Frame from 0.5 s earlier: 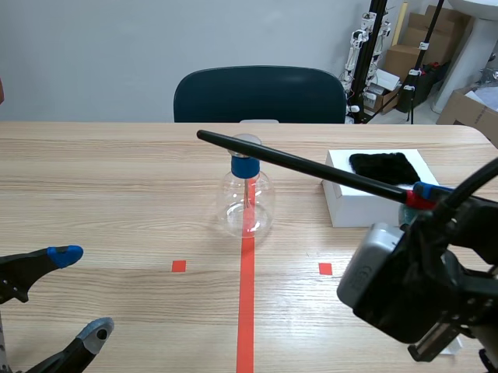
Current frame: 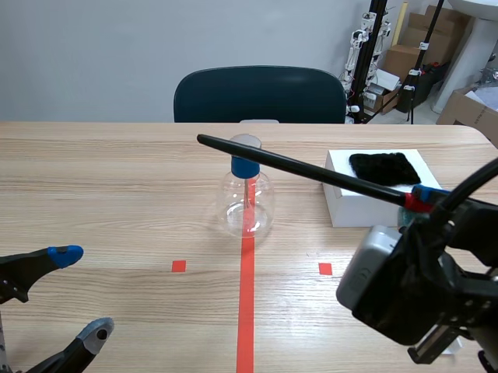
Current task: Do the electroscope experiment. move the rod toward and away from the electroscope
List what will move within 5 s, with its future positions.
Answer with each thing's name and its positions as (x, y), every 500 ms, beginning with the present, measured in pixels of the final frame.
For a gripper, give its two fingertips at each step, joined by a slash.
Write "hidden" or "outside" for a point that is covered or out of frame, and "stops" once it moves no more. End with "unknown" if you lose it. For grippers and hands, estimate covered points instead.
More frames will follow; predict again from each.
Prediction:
black rod with red tape: (371, 190) (371, 190) (371, 190) (402, 133) (426, 61) (385, 73) (372, 81) (387, 66) (406, 37) (427, 109) (386, 202)
right gripper: (416, 191)/(405, 208) (416, 191)/(405, 208) (416, 191)/(405, 208) (447, 132)/(435, 149) (465, 56)/(456, 75) (400, 64)/(396, 82) (374, 71)/(374, 88) (400, 54)/(398, 73) (440, 21)/(435, 45) (486, 103)/(475, 124) (437, 200)/(428, 220)

